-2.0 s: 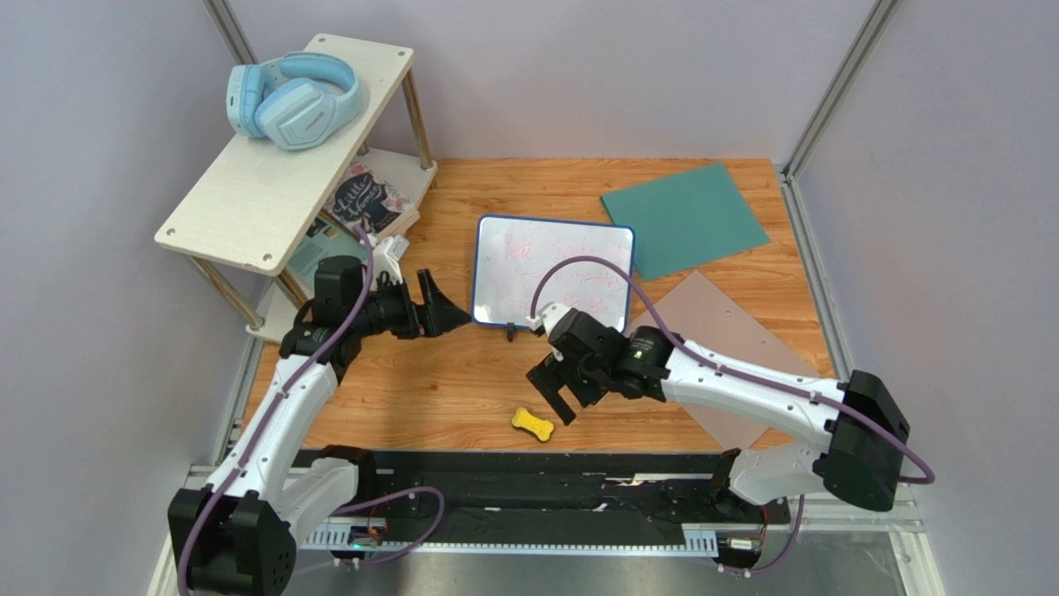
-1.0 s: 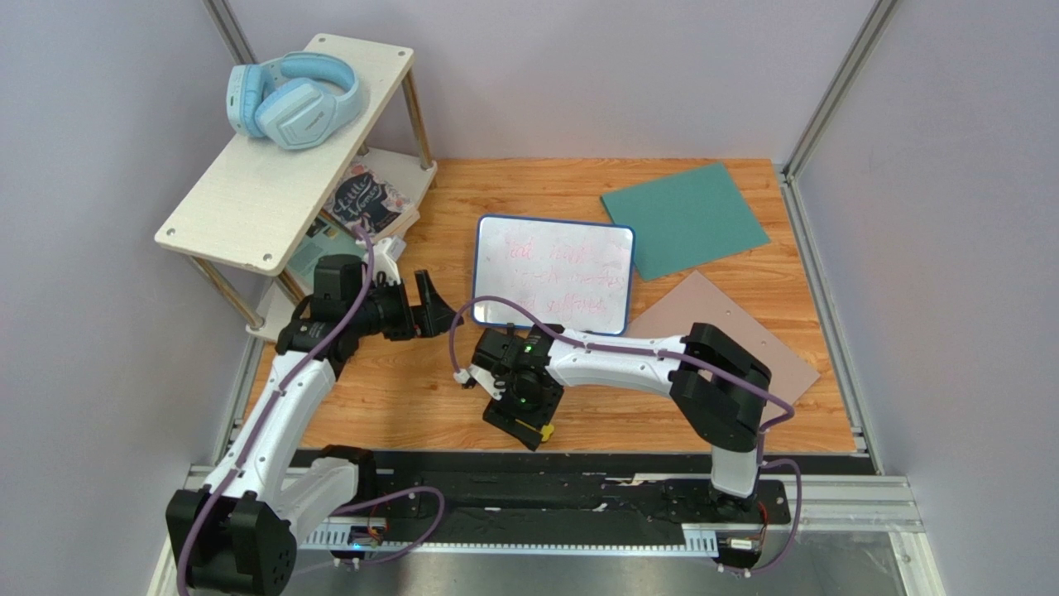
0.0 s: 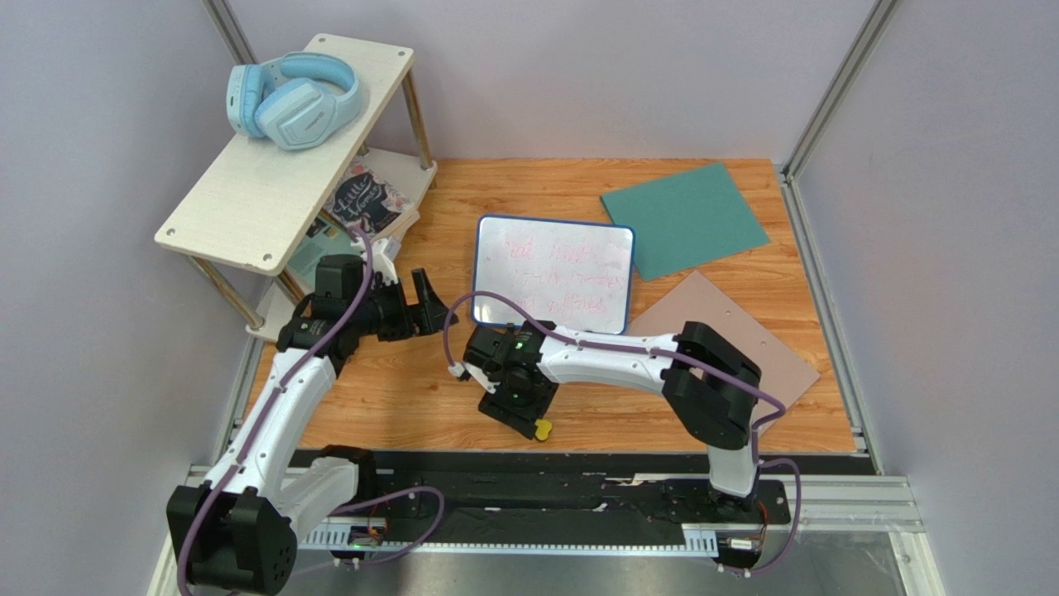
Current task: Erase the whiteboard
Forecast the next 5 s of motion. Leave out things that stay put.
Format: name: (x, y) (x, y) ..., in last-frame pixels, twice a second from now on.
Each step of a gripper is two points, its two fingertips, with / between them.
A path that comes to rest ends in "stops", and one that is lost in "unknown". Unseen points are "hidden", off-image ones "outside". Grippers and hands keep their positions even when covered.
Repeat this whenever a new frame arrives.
yellow bone-shaped eraser: (533, 425) (533, 424) (541, 403) (563, 340) (567, 282) (559, 266) (564, 257) (571, 245) hidden hidden hidden
robot's left gripper: (419, 324)/(454, 317) (414, 325)/(451, 318) (412, 324)/(449, 317) (437, 306)/(466, 298) (456, 256)/(481, 248) (470, 247)/(489, 241) (480, 258)/(495, 254) (500, 269)/(500, 269) stops
robot's right gripper: (529, 436)/(541, 412) (534, 436)/(543, 419) (541, 424)/(545, 416) (560, 353)/(567, 347) (574, 290)/(582, 287) (562, 275)/(570, 273) (567, 267)/(575, 264) (577, 258)/(585, 257) (597, 255)/(605, 253) (562, 253)/(569, 250) (531, 261)/(538, 258)

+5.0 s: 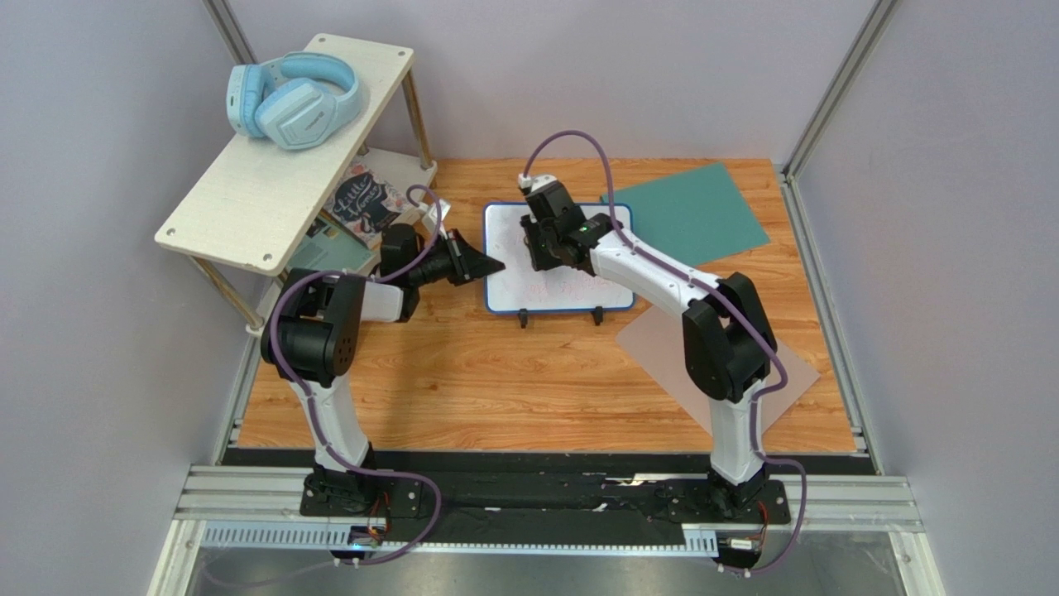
robot's right gripper: (541, 259)/(548, 256) (605, 246)/(613, 245) (614, 256)/(622, 256) (557, 275)/(564, 272) (535, 279)/(542, 275) (625, 256)/(633, 256) (585, 245)/(593, 243) (513, 239)/(521, 236) (513, 238)/(521, 235) (538, 225)/(545, 223) (504, 233)/(511, 230)

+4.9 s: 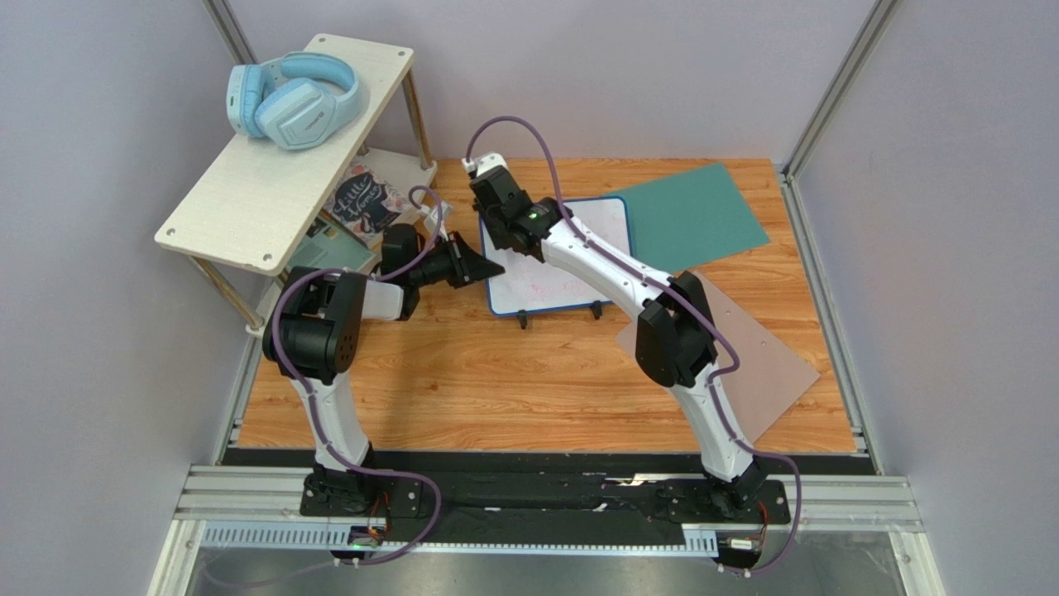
yellow bone-shaped eraser: hidden hidden hidden hidden hidden hidden hidden hidden (635, 247) (612, 239) hidden
robot's right gripper: (504, 233)/(511, 229) (533, 226)/(541, 224) (599, 216)/(607, 215) (551, 229)/(559, 227) (569, 228)/(576, 227) (600, 237)/(607, 236) (523, 264)/(530, 260) (552, 259)/(560, 256) (633, 255)/(641, 255) (619, 254)/(627, 253) (569, 230)/(576, 228)

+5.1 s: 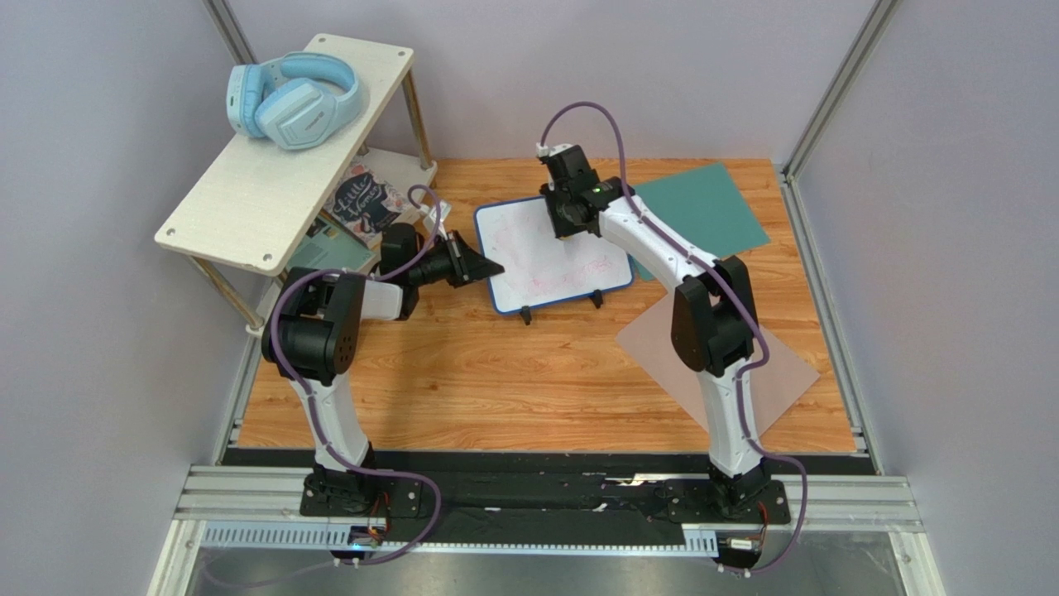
robot's right gripper: (558, 230)/(566, 228) (499, 250)/(506, 246) (583, 241)/(590, 238) (513, 267)/(520, 262) (501, 258)/(507, 253) (498, 246)/(504, 242) (518, 265)/(525, 261) (523, 271)/(531, 268) (527, 287)/(534, 283) (550, 290)/(558, 288) (576, 274)/(584, 272)

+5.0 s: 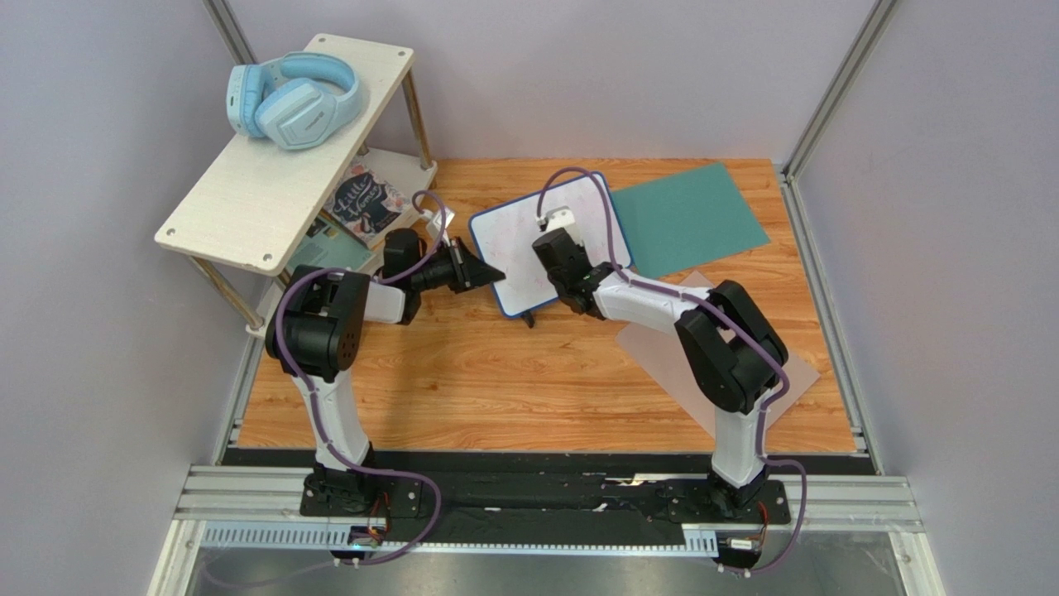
blue-framed whiteboard: (551, 245) (544, 242) (543, 237) (541, 237) (539, 235) (539, 235) (539, 235) (536, 232) stops
yellow bone-shaped eraser: hidden hidden (563, 253) (524, 265) (520, 257) (592, 229) (563, 238) (583, 225) (569, 219) (549, 214) (593, 211)
robot's right gripper: (569, 277)/(577, 274) (519, 287)/(526, 283) (557, 263)/(564, 260) (525, 272)/(532, 268) (521, 267)/(528, 264) (594, 239)/(602, 238) (560, 248)/(567, 245) (579, 235)/(586, 233) (582, 227)/(588, 225) (542, 219)/(548, 217) (592, 219)/(599, 219)

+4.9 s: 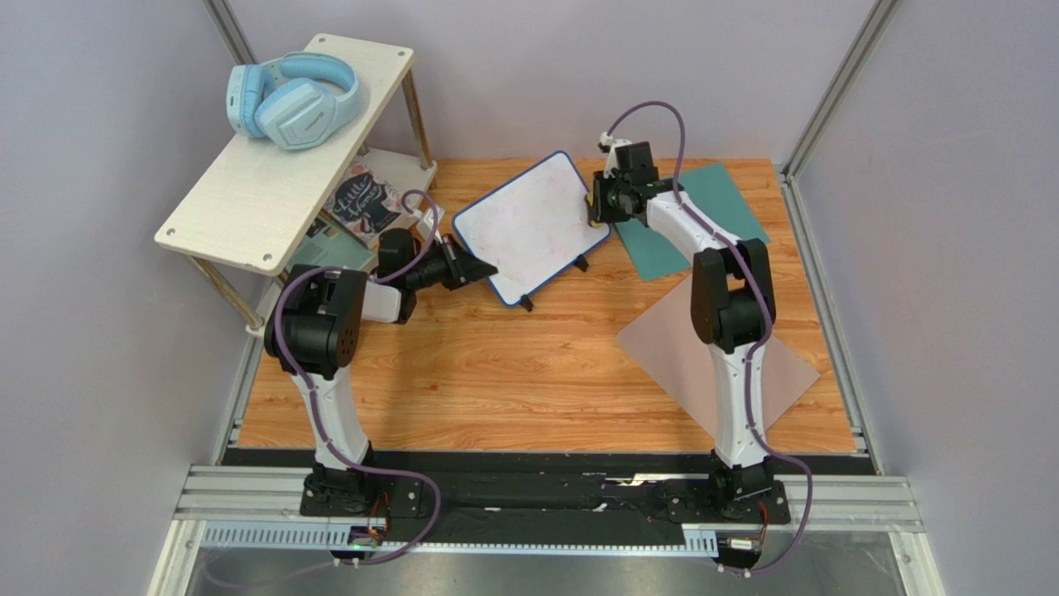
yellow bone-shaped eraser: (596, 209) (584, 222) (552, 225) (578, 220) (572, 221) (547, 227) (526, 237) (545, 237) (551, 233) (510, 243) hidden
robot's right gripper: (592, 217)/(599, 216) (583, 235)/(590, 234) (550, 235)/(557, 232) (581, 227)/(588, 227) (576, 229)/(583, 228) (544, 240)/(550, 237) (526, 251)/(533, 248) (543, 249)/(550, 247) (556, 241)/(563, 240) (505, 255)/(512, 253) (489, 254)/(496, 250)

